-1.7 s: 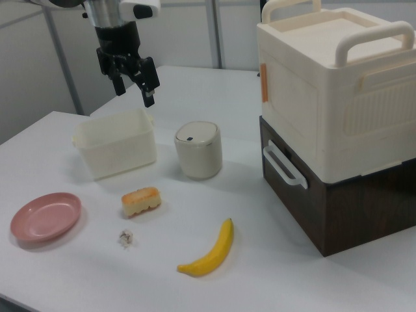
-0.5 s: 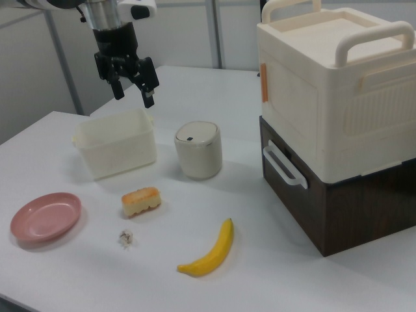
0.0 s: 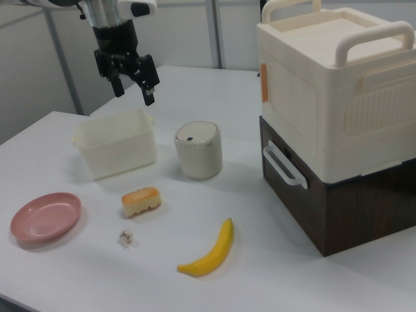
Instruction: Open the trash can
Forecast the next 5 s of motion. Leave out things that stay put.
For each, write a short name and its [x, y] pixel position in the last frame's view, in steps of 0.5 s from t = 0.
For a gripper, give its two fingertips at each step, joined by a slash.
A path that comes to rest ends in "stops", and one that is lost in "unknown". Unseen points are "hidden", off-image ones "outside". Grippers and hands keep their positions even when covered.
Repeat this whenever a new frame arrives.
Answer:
gripper: [150, 103]/[123, 96] [150, 103]/[123, 96] [150, 103]/[123, 96] [150, 104]/[123, 97] [150, 104]/[123, 97] [150, 104]/[123, 97] [149, 108]/[122, 101] [150, 109]/[123, 102] [147, 115]/[122, 108] [137, 125]/[132, 124] [144, 113]/[143, 113]

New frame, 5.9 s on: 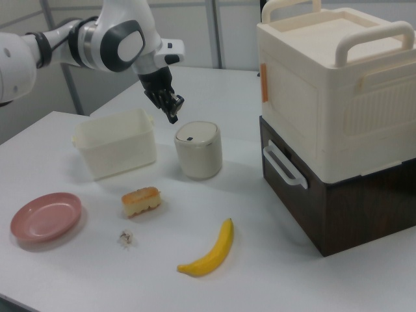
small white lidded trash can: [198, 150] [198, 150] [198, 150] [198, 150] [199, 150] [199, 151] [199, 151] [200, 147] [200, 142] [200, 138] [200, 138]
gripper: [175, 122]/[175, 122] [183, 132]/[183, 132] [191, 134]/[191, 134] [194, 134]/[194, 134] [197, 137]/[197, 137] [199, 138]/[199, 138] [200, 137]/[200, 137] [198, 129]/[197, 129] [188, 115]/[188, 115] [176, 107]/[176, 107] [164, 110]/[164, 109]

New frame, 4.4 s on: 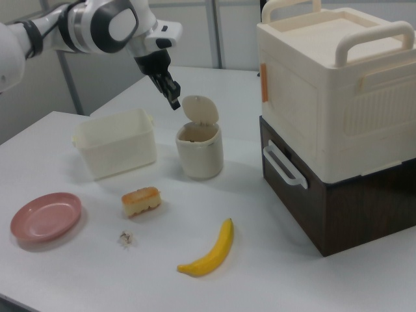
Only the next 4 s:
gripper: [178, 108]/[178, 108] [166, 110]/[165, 109] [153, 111]/[153, 111] [149, 111]/[149, 111] [153, 111]/[146, 109] [161, 109]/[136, 100] stops

